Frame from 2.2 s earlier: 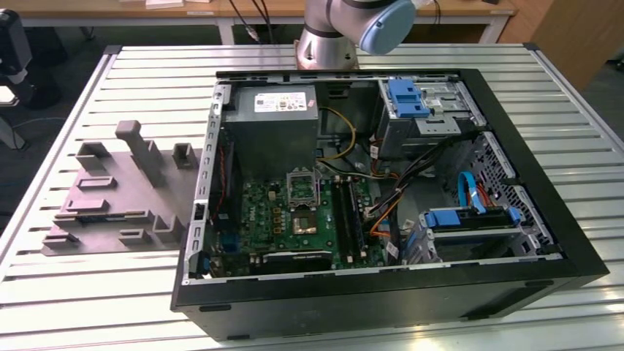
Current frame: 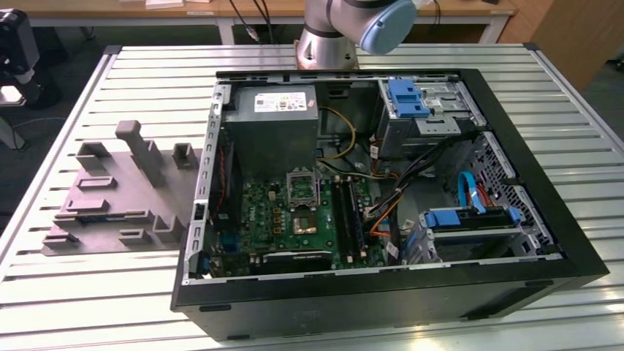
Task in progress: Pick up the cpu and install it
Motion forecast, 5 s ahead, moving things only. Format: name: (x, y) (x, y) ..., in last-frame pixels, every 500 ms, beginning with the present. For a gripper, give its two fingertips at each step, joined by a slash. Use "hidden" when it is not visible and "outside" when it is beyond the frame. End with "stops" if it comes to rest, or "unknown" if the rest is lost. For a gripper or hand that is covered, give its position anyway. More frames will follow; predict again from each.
square silver CPU: (9, 95) (11, 95) (13, 95) (14, 95) (16, 95) (18, 95) (20, 95) (22, 95) (24, 95) stops
gripper: (36, 105)/(3, 107) (37, 105)/(5, 107) (39, 105)/(6, 107) (41, 105)/(8, 107) (43, 105)/(10, 107) (44, 105)/(12, 107) (46, 105)/(14, 107) (48, 105)/(15, 107) stops

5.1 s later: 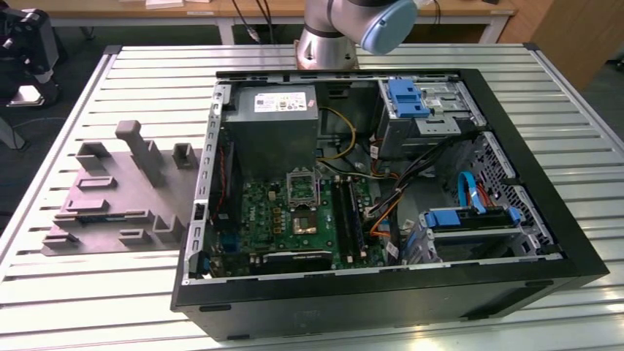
square silver CPU: (27, 95) (29, 95) (31, 95) (33, 95) (34, 95) (36, 95) (37, 95) (38, 95) stops
gripper: (53, 105)/(21, 106) (55, 105)/(22, 106) (56, 104)/(24, 106) (57, 104)/(25, 106) (59, 104)/(26, 106) (60, 104)/(28, 106) (61, 104)/(29, 106) (63, 104)/(30, 106) stops

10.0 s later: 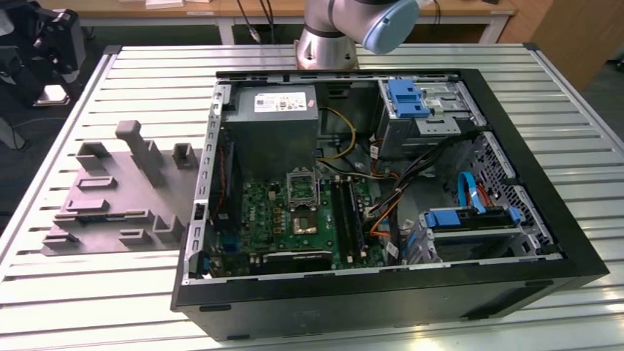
square silver CPU: (55, 94) (56, 94) (57, 94) (59, 94) (61, 94) (62, 94) (63, 94) (65, 94) (66, 94) stops
gripper: (78, 103)/(45, 105) (79, 103)/(47, 105) (80, 103)/(48, 105) (82, 103)/(50, 105) (83, 103)/(51, 105) (85, 103)/(53, 105) (86, 103)/(54, 105) (88, 103)/(56, 105) (89, 103)/(57, 105) stops

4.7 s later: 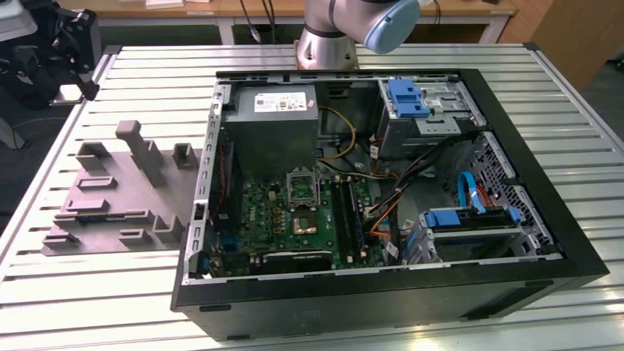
square silver CPU: (69, 94) (72, 94) (74, 93) (75, 93) (77, 93) (79, 93) (80, 93) (81, 93) stops
gripper: (92, 103)/(60, 104) (95, 102)/(63, 104) (97, 102)/(65, 104) (99, 102)/(67, 104) (100, 102)/(68, 104) (102, 102)/(70, 104) (103, 102)/(71, 104) (104, 102)/(72, 104) stops

